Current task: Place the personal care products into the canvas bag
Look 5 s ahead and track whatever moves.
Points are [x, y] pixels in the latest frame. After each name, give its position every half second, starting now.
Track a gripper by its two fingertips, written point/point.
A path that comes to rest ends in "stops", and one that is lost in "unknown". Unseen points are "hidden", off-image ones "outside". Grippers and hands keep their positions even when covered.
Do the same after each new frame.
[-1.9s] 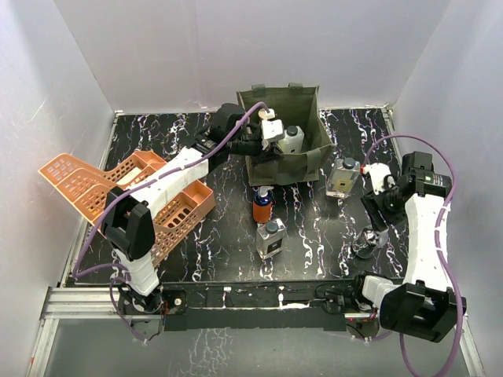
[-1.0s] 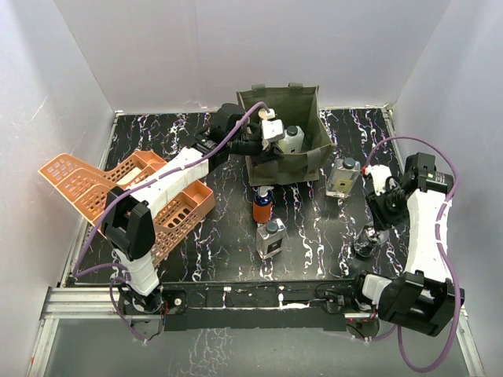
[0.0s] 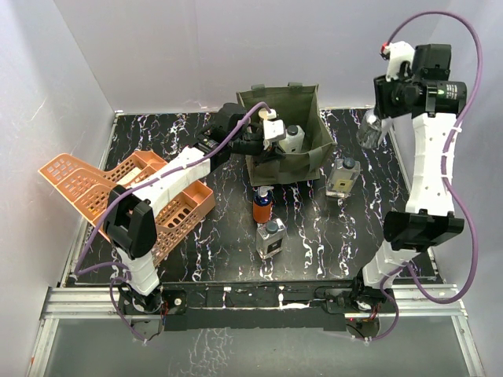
clear round bottle: [371, 130] [341, 113] [317, 105] [306, 112] [303, 126] [300, 141] [298, 150] [298, 154] stops
robot's left gripper: [286, 156]/[287, 158] [287, 158]/[288, 159] [289, 159]/[289, 161] [289, 160]/[289, 162] [288, 166]/[287, 168] [286, 171]/[286, 173] [285, 172]/[285, 174] [287, 168]/[287, 170] [288, 164]/[288, 166] [289, 160]/[289, 162] [289, 157]/[289, 158]
robot's right gripper: [376, 111]/[388, 107] [332, 84]/[343, 78] [314, 78]/[325, 72] [303, 84]/[314, 78] [301, 115]/[310, 109] [297, 126]/[306, 120] [298, 131]/[306, 126] [298, 139]/[306, 134] [300, 143]/[307, 137] stops

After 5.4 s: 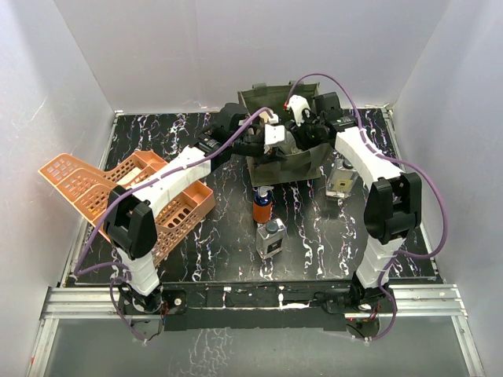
orange pump bottle: [263, 207] [263, 207] [263, 207] [263, 207] [263, 207] [263, 207] [263, 207] [263, 207] [262, 206] [260, 202] [247, 178]
robot's left gripper: [288, 158]/[288, 160] [288, 160]/[288, 162] [288, 161]/[288, 162] [290, 154]/[291, 163] [278, 141]/[284, 164] [254, 162]/[260, 189] [260, 187]/[264, 205] [267, 186]/[268, 198] [266, 191]/[267, 198] [266, 190]/[267, 196] [249, 162]/[252, 169]
robot's right gripper: [299, 146]/[305, 139] [292, 143]/[307, 129] [294, 130]/[312, 115] [300, 128]/[319, 110] [294, 149]/[310, 131] [285, 149]/[301, 131] [289, 142]/[309, 127] [290, 146]/[310, 132] [290, 146]/[310, 131] [290, 146]/[310, 131] [291, 141]/[311, 127]

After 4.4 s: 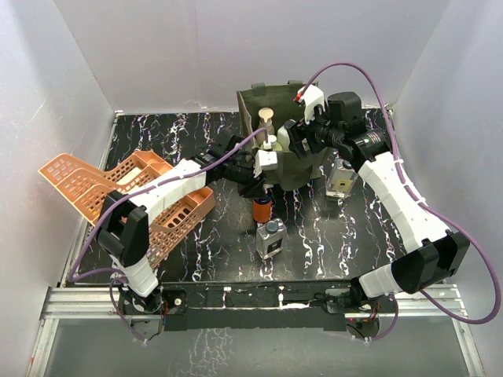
orange pump bottle: [262, 205] [250, 185] [227, 137] [248, 103] [268, 96] [283, 100] [288, 97] [287, 103] [286, 108] [284, 114] [282, 123]
robot's left gripper: [266, 190]/[267, 196] [252, 168]/[254, 175] [230, 115]/[234, 122] [251, 71]/[256, 77] [272, 71]/[277, 76] [288, 75]/[293, 80] [293, 72]/[297, 77] [293, 79]/[298, 85] [293, 82]/[297, 87] [291, 93]/[295, 98] [289, 105]/[293, 110]
robot's right gripper: [290, 146]/[310, 131] [291, 142]/[312, 128] [284, 125]/[305, 112] [288, 119]/[311, 107] [309, 115]/[332, 105] [308, 119]/[329, 109] [309, 123]/[329, 113] [309, 123]/[329, 113] [311, 126]/[328, 118] [315, 127]/[326, 121] [320, 126]/[324, 124]

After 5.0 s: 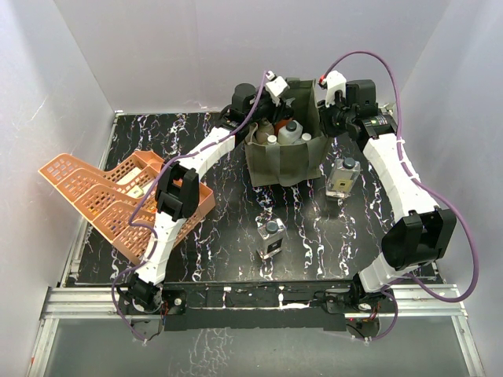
robot's left gripper: [289, 104]/[293, 109] [288, 108]/[292, 114] [289, 109]/[292, 115] [290, 110]/[292, 115] [288, 109]/[291, 117] [287, 109]/[292, 117] [289, 99]/[295, 109] [275, 72]/[287, 88] [256, 86]/[274, 106] [251, 79]/[270, 100] [251, 79]/[269, 100]
robot's right gripper: [320, 126]/[324, 124] [320, 126]/[324, 125] [318, 127]/[322, 125] [312, 117]/[317, 115] [310, 115]/[315, 113] [310, 116]/[314, 113] [308, 109]/[319, 103] [356, 133]/[375, 121] [354, 181]/[371, 159] [345, 183]/[356, 165] [342, 179]/[351, 166]

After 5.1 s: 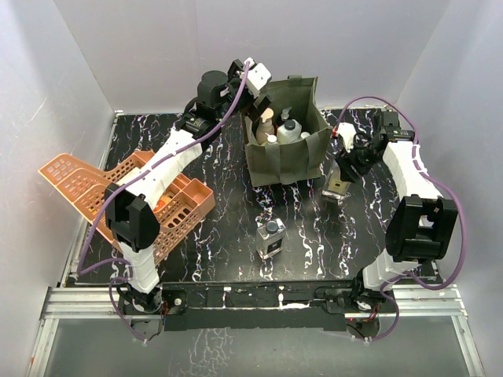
square bottle with yellow label: [340, 179] [326, 185] [325, 186] [340, 189] [350, 136] [327, 85] [308, 82] [311, 102] [318, 112] [313, 119] [312, 121]
robot's left gripper: [250, 79]/[269, 100] [251, 80]/[269, 102] [252, 81]/[270, 102] [252, 84]/[271, 105] [272, 95]/[285, 118] [283, 115]/[290, 140] [284, 125]/[288, 145] [283, 139]/[284, 147] [285, 153]/[284, 155] [289, 157]/[289, 159] [291, 154]/[291, 155]
robot's right gripper: [341, 179]/[350, 167] [329, 184]/[339, 175] [325, 182]/[337, 171] [336, 187]/[347, 179] [353, 122]/[369, 117] [327, 72]/[344, 66] [303, 64]/[319, 56] [303, 88]/[318, 82] [310, 104]/[324, 97] [306, 102]/[320, 95] [306, 106]/[319, 99]

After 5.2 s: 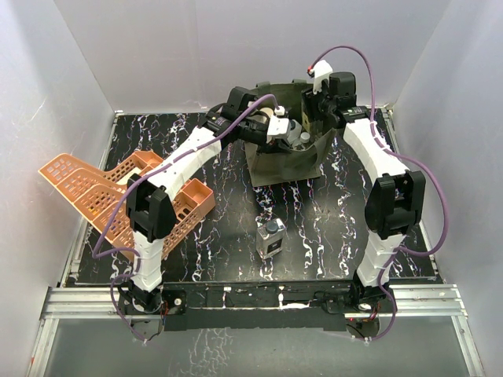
square bottle with yellow label: [312, 122] [311, 124] [309, 125] [307, 126] [305, 127] [303, 128] [305, 130] [308, 132] [307, 132] [307, 132] hidden
robot's left gripper: [293, 151]/[293, 153] [293, 150]/[293, 152] [293, 149]/[293, 151] [294, 149]/[294, 151] [295, 149]/[294, 151] [295, 148]/[294, 150] [295, 149]/[295, 151] [297, 145]/[297, 149] [279, 121]/[285, 144] [260, 104]/[277, 119] [259, 114]/[265, 118]
robot's right gripper: [308, 110]/[321, 104] [307, 114]/[319, 109] [306, 119]/[318, 114] [306, 125]/[319, 119] [302, 113]/[321, 104] [318, 88]/[341, 77] [320, 99]/[342, 88] [314, 104]/[335, 93] [310, 102]/[331, 91] [302, 109]/[321, 94] [308, 115]/[328, 101]

